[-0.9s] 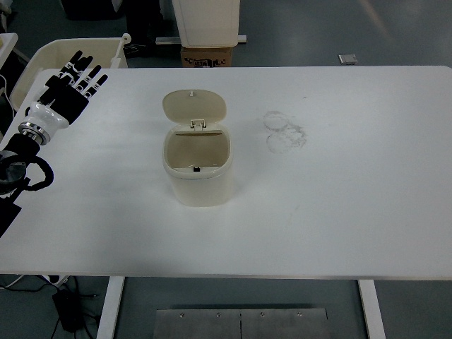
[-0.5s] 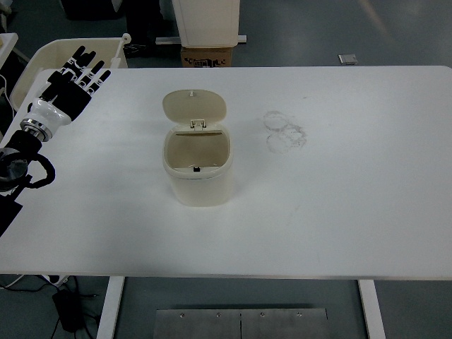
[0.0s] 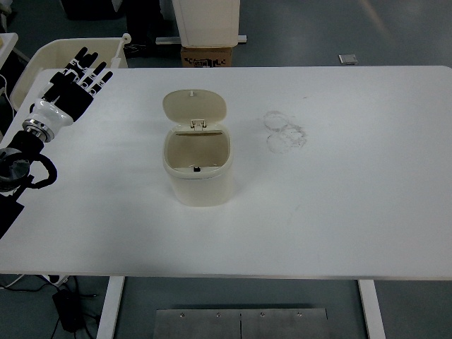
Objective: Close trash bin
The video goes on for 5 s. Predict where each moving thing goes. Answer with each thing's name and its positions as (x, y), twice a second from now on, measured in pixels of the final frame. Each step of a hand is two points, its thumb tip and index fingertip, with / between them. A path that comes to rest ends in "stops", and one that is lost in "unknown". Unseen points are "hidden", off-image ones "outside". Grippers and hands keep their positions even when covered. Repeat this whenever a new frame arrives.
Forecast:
cream trash bin lid: (194, 107) (194, 107) (194, 107) (194, 107) (194, 107) (194, 107) (194, 107) (195, 108) (195, 119) (196, 124) (196, 136)
black and white robot hand: (90, 56)/(85, 48) (77, 42)/(74, 32) (69, 23)/(63, 5) (107, 25)/(107, 12) (154, 74)/(154, 59) (180, 100)/(180, 78) (191, 114)/(189, 87) (189, 118)/(188, 91) (193, 136)/(195, 111) (196, 145)/(200, 123) (194, 167)/(195, 146)

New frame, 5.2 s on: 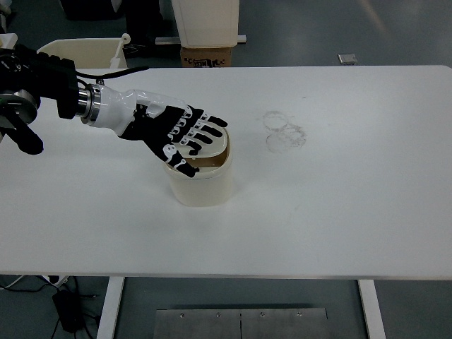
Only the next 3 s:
black and white robot hand: (194, 175)/(193, 154) (195, 188)/(196, 163) (190, 190)/(196, 167) (189, 158)/(195, 134) (188, 108)/(194, 81) outside (83, 23)/(81, 8)

